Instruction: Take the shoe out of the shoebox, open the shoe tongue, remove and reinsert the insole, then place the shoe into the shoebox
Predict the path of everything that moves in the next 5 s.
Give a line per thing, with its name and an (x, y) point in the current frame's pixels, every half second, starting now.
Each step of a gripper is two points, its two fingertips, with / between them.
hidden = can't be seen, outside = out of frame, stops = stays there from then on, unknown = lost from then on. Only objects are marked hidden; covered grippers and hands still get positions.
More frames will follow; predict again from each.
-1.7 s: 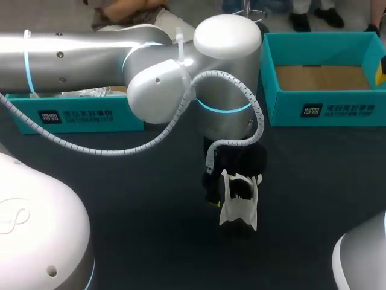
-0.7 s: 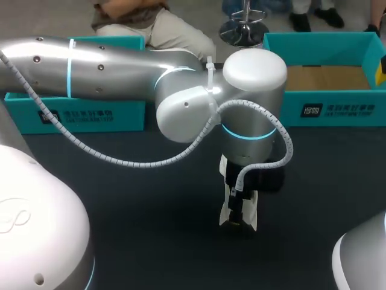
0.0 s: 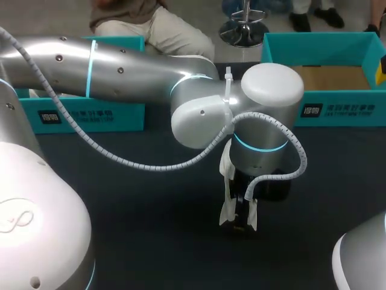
white sneaker with black logo: (240, 184) (239, 180) (239, 173) (238, 162) (236, 147) (234, 137) (225, 130) (183, 96) (141, 84) (130, 82) (119, 76)
robot's left gripper: (241, 201)/(238, 229) (239, 216)/(239, 221) (240, 215)/(240, 219) (237, 203)/(237, 206) (234, 189)/(233, 193) (230, 184)/(229, 188) (227, 178)/(226, 181) (183, 131)/(182, 134) (138, 107)/(137, 109) (124, 103)/(123, 105) (124, 104)/(123, 105)

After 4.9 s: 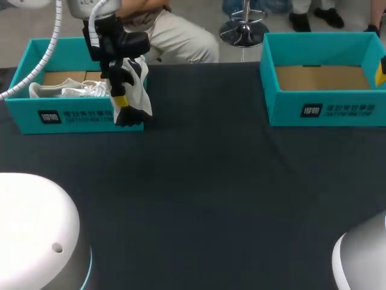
white sneaker with black logo: (128, 82) (96, 61) (64, 41) (44, 26) (42, 26) (41, 26) (40, 25) (52, 23) (58, 22) (64, 27) (68, 35)
robot's left gripper: (124, 104)/(123, 105) (99, 82)/(98, 84) (64, 58)/(64, 59) (46, 39)/(46, 40) (44, 38)/(44, 39) (44, 37)/(44, 38) (41, 38)/(41, 39) (39, 36)/(37, 37) (23, 32)/(20, 33) (20, 32)/(16, 32) (19, 33)/(16, 33)

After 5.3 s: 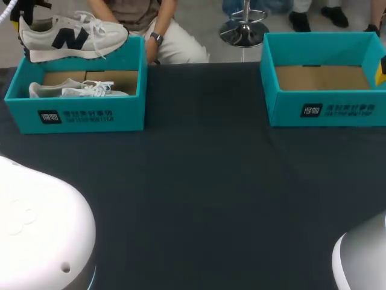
white sneaker with black logo: (72, 39) (71, 44) (73, 45) (80, 50) (84, 60) (89, 71) (89, 74) stops
robot's left gripper: (21, 31)/(18, 30) (21, 32)/(18, 31) (26, 33)/(22, 32) (34, 44)/(30, 43) (40, 52)/(37, 51) (45, 63)/(42, 61) (47, 69)/(42, 67) (55, 62)/(30, 54) (47, 43)/(18, 38) (36, 36)/(5, 33) (38, 52)/(6, 52)

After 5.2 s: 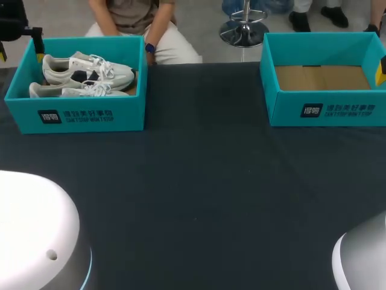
white sneaker with black logo: (80, 99) (80, 99) (80, 99) (80, 99) (80, 99) (80, 99) (80, 99) (84, 97) (85, 90) (76, 74) (70, 55)
robot's left gripper: (37, 61)/(6, 60) (39, 60)/(8, 59) (39, 63)/(8, 64) (41, 79)/(12, 82) (48, 85)/(20, 88) (52, 90)/(24, 92) (53, 93)/(27, 95) (42, 94)/(36, 95) (40, 91)/(36, 92) (26, 72)/(23, 72) (11, 42)/(7, 42)

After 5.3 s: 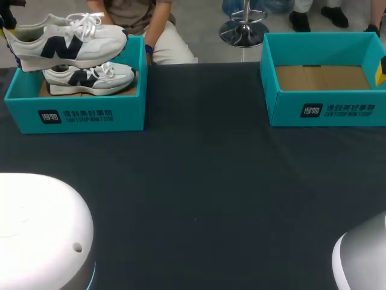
white sneaker with black logo: (67, 43) (71, 43) (99, 58) (127, 82) (146, 100) (166, 114) (196, 134) (200, 137) (202, 142) (209, 159) (215, 176)
robot's left gripper: (10, 36)/(6, 36) (10, 37)/(6, 37) (43, 48)/(39, 48) (77, 79)/(74, 78) (76, 80)/(72, 79) (99, 96)/(95, 96) (135, 120)/(131, 120) (140, 124)/(137, 124) (141, 125)/(137, 125) (153, 147)/(149, 146) (163, 164)/(160, 163)

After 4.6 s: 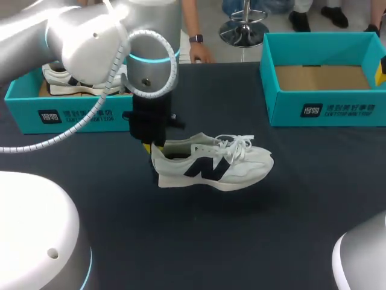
white sneaker with black logo: (211, 163) (216, 179) (215, 183) stops
robot's left gripper: (155, 151)/(151, 151) (164, 167)/(161, 167) (164, 174)/(161, 173) (174, 169)/(152, 165) (144, 160)/(110, 167) (132, 158)/(101, 170) (129, 157)/(101, 177) (119, 168)/(100, 198) (119, 171)/(105, 202) (120, 170)/(105, 200) (114, 167)/(105, 195)

